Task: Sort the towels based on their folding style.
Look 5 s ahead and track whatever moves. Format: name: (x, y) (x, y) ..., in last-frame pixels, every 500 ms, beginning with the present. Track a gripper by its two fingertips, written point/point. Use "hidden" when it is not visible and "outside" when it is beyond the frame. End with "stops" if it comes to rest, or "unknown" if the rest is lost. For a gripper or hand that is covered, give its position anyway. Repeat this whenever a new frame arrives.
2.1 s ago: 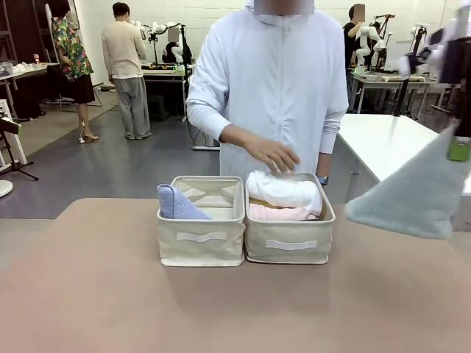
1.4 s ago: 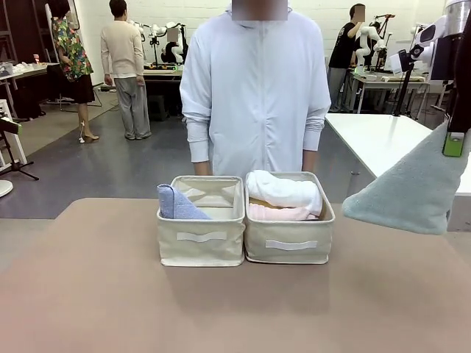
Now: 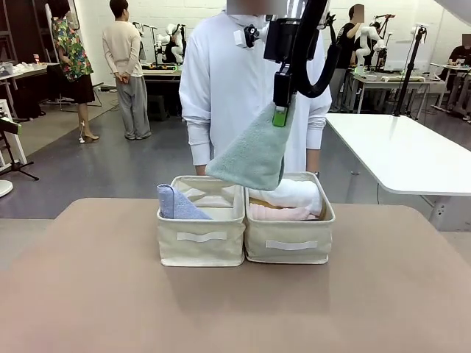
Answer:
green triangle-folded towel: (256, 156) (247, 151) (231, 146) (218, 158) (208, 167) (207, 169) (206, 170) (205, 168) (201, 162) (198, 175) (209, 178)
robot's right gripper: (280, 125)/(278, 125) (282, 121)/(280, 121) (256, 116)/(255, 118) (240, 135)/(240, 137) (230, 146)/(229, 149) (228, 148)/(228, 151) (229, 146)/(228, 149) (229, 146)/(228, 149) (227, 142)/(226, 144) (224, 156)/(224, 158) (232, 157)/(232, 159)

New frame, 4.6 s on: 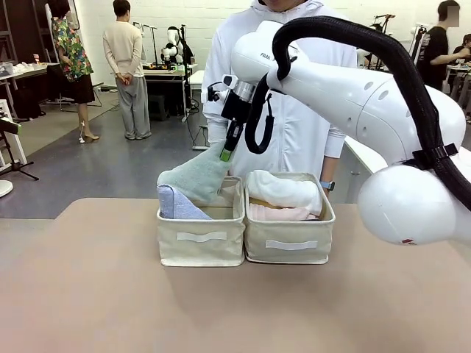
green triangle-folded towel: (198, 178) (211, 178) (217, 182) (219, 188) (216, 196) (215, 200) stops
robot's right gripper: (224, 158)/(224, 160) (236, 155)/(235, 157) (245, 157)/(244, 160) (245, 168)/(244, 170) (235, 178)/(235, 180) (230, 187)/(230, 189) (228, 184)/(227, 193) (228, 182)/(228, 192) (232, 172)/(231, 185) (265, 134)/(261, 144) (298, 118)/(289, 129)

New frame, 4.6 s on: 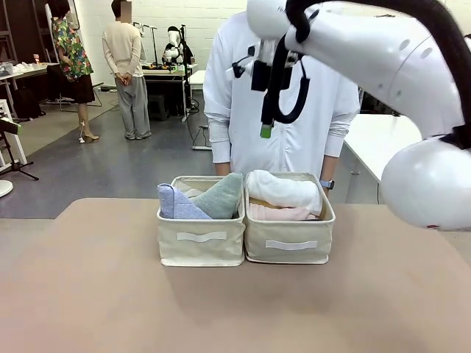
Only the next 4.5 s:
robot's right gripper: (271, 126)/(266, 137) (306, 122)/(296, 135) (352, 166)/(339, 187) (382, 156)/(374, 178) (375, 154)/(367, 174) (381, 146)/(376, 166) (460, 120)/outside outside outside outside

